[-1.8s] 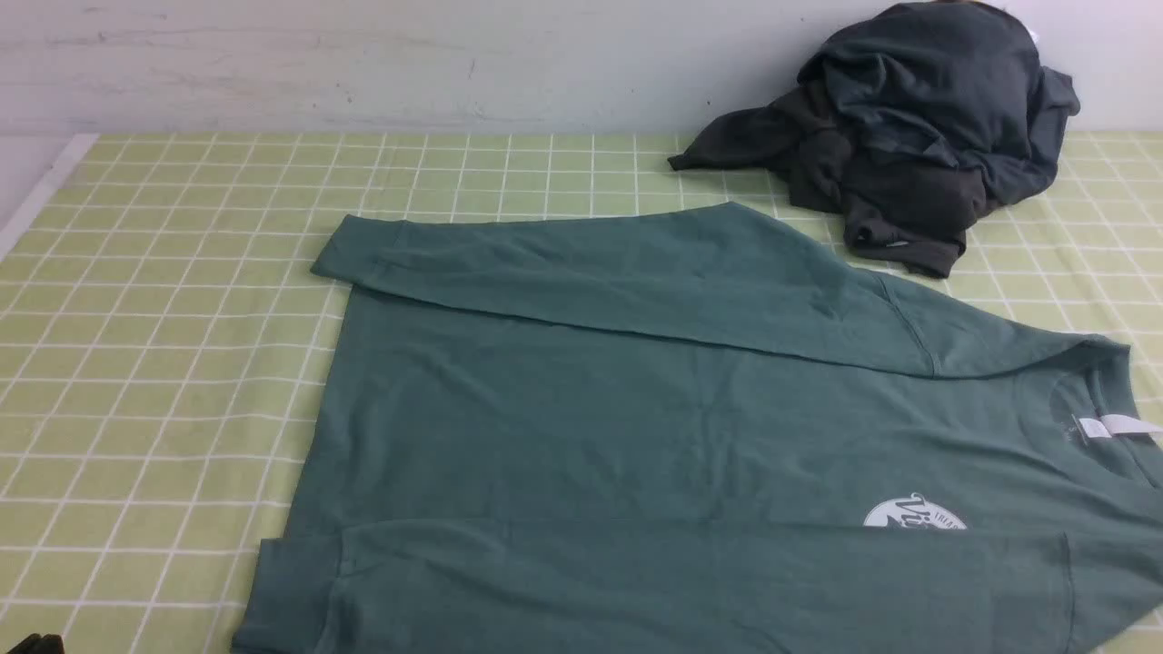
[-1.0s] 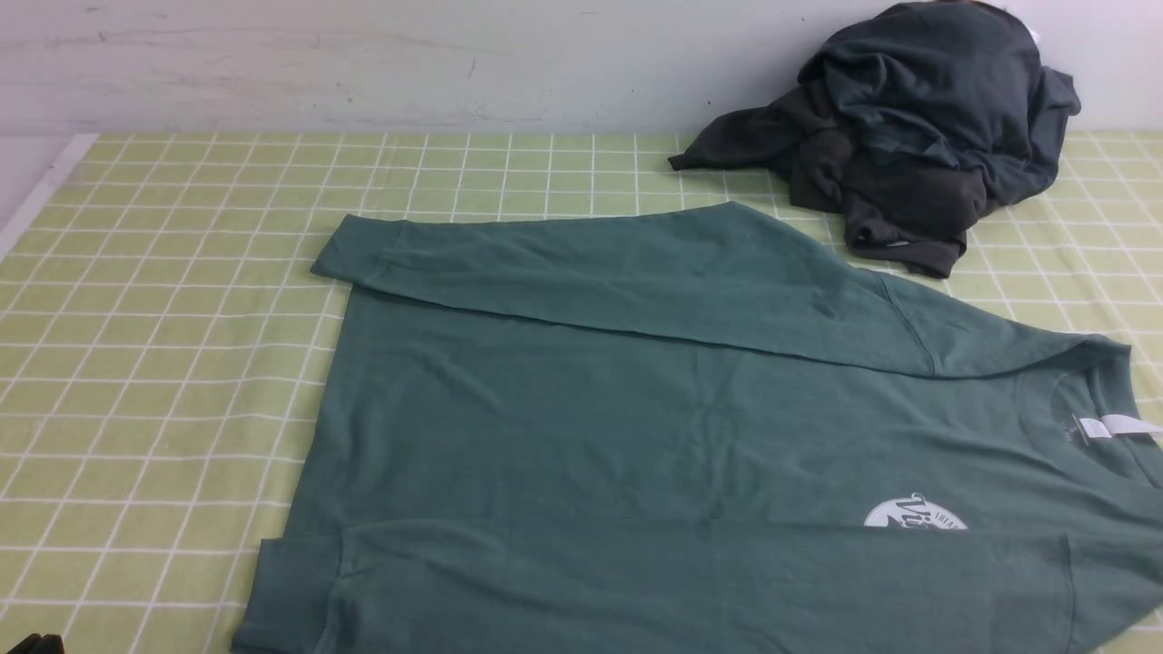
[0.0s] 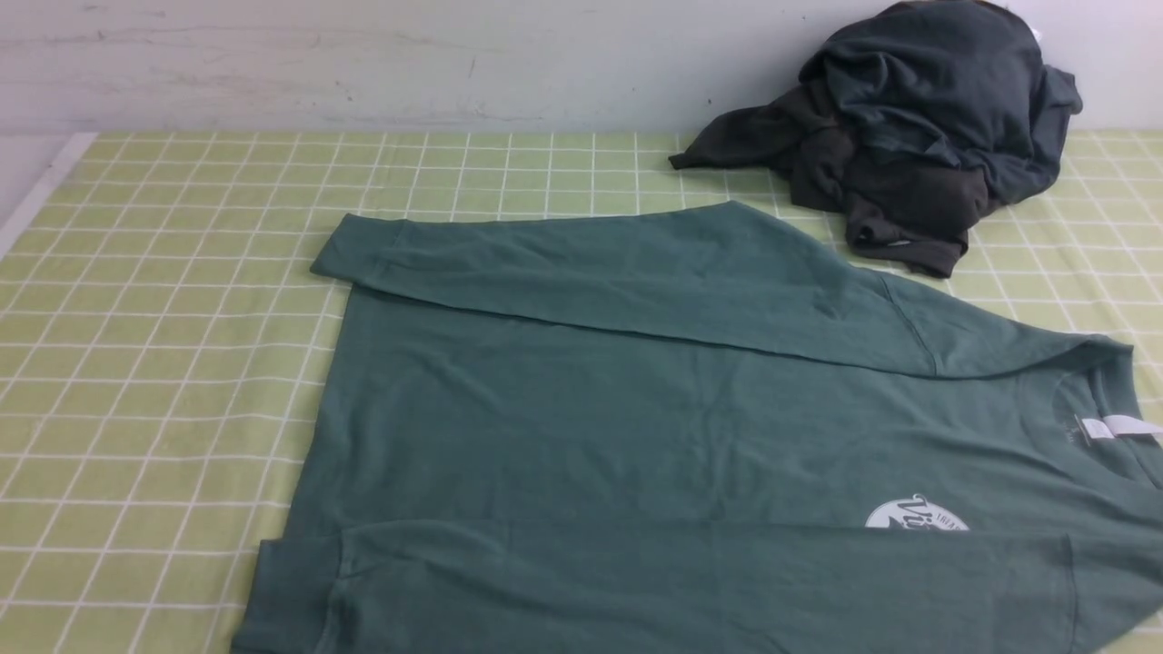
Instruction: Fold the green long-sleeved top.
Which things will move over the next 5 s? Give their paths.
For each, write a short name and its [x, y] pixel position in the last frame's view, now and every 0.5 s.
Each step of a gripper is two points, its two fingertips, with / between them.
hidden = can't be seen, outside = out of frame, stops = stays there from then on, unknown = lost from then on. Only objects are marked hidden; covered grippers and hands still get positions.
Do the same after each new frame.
robot's left gripper: outside outside [227, 525]/[255, 530] [252, 539]/[304, 542] [301, 511]/[306, 511] [362, 272]/[367, 273] [337, 220]/[381, 219] [344, 257]/[351, 257] [317, 200]/[317, 200] [270, 420]/[270, 420] [301, 546]/[339, 573]
robot's right gripper: outside outside [1147, 569]/[1147, 569] [1038, 531]/[1038, 531] [1034, 521]/[1034, 521] [1033, 514]/[1033, 514] [1030, 515]/[1030, 515] [1030, 521]/[1030, 521] [1023, 523]/[1023, 523] [1019, 524]/[1019, 524] [1017, 532]/[1017, 532]

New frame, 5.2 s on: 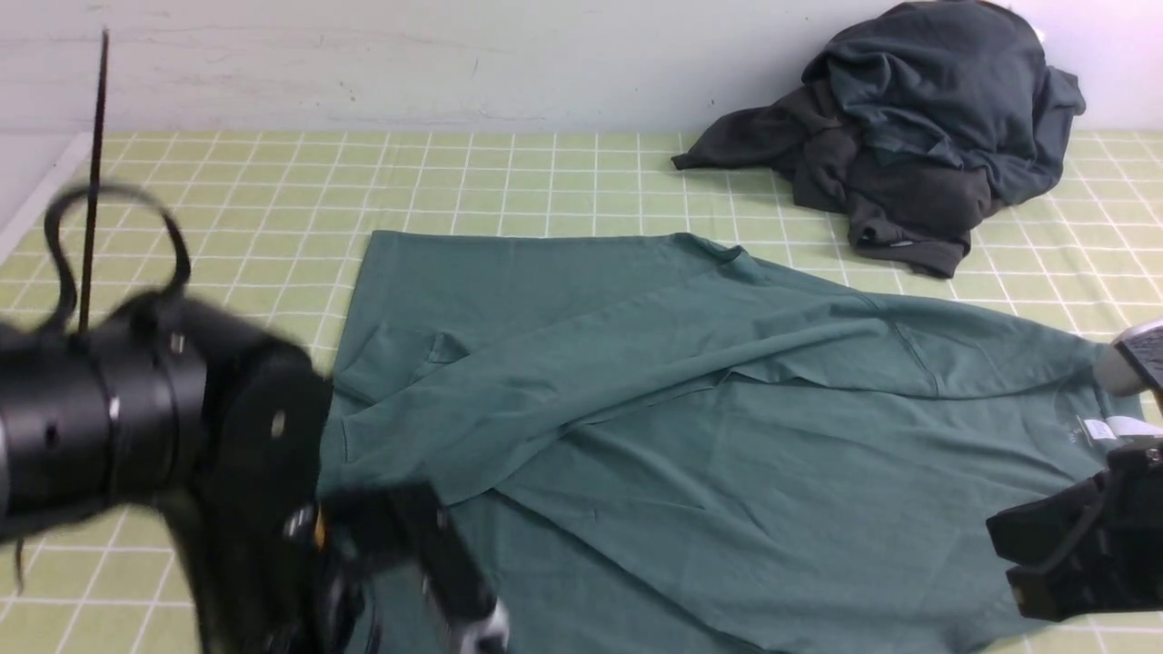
green long-sleeved top: [687, 463] [687, 463] [687, 463] [687, 463] [683, 449] [673, 414] [669, 375] [690, 326] stops
robot's left gripper: outside outside outside outside outside outside [329, 290]/[330, 291] [394, 179]/[395, 179] [338, 177]/[384, 185] [398, 159]/[415, 163] [216, 191]/[231, 196]
robot's right gripper: [1006, 535]/[1006, 535] [975, 541]/[975, 541] [974, 545]/[974, 545] [960, 507]/[963, 499] [1029, 634]/[1021, 589] [1036, 593]/[1036, 592] [989, 320]/[990, 319] [918, 238]/[919, 238] [914, 237]/[939, 211] [1031, 331]/[1040, 329] [1131, 347]/outside

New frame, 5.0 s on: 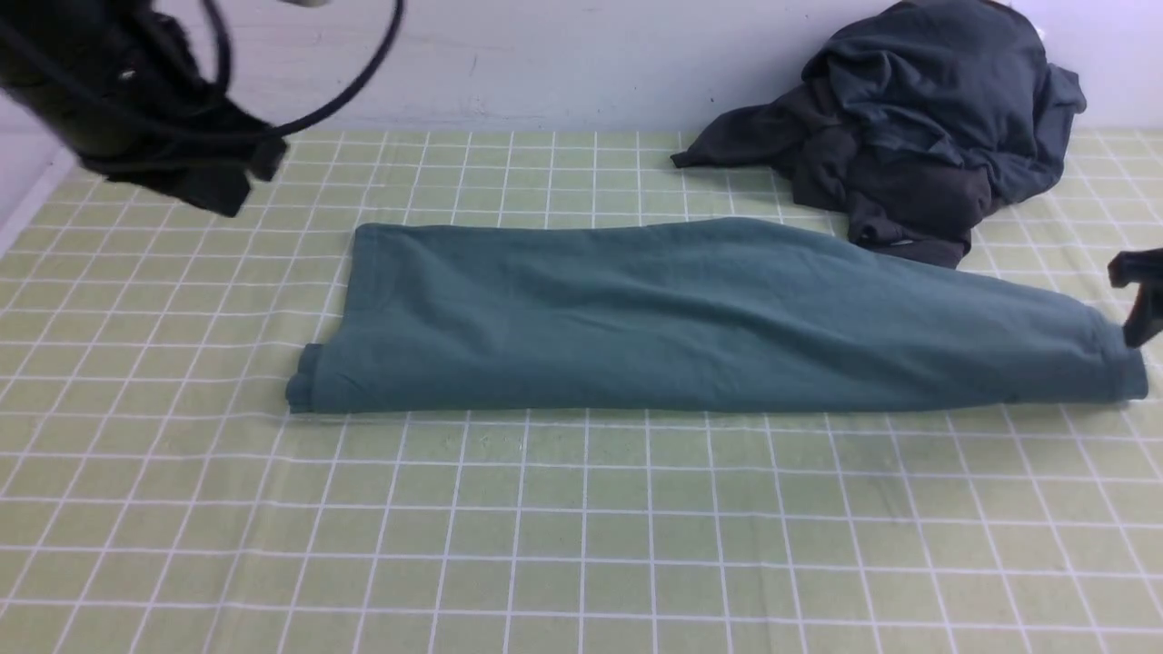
green long-sleeved top: [694, 323] [692, 323] [756, 316] [690, 307] [650, 325] [634, 332] stops
robot's left gripper: [216, 191]/[231, 196] [3, 434]/[24, 439] [56, 573]/[75, 577] [88, 560]/[106, 563] [91, 560]/[109, 564] [94, 540]/[112, 543] stops
robot's right gripper: [1131, 347]/outside [1070, 384]/[1099, 389] outside [646, 135]/[653, 135] [463, 245]/[495, 239] [456, 347]/[472, 344] [448, 165]/[450, 165] outside outside outside outside

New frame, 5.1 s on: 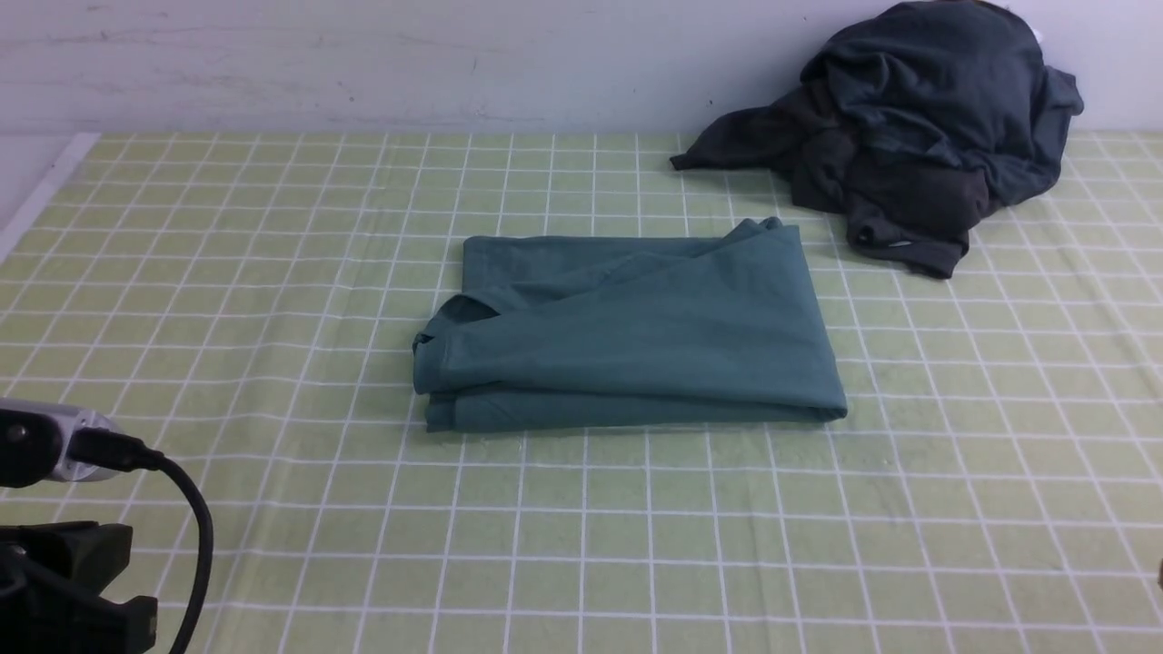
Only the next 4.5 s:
robot's left gripper: [96, 541]/[114, 544] [97, 543]/[115, 546] [97, 545]/[114, 547] [94, 568]/[111, 571] [61, 643]/[78, 646] outside stops

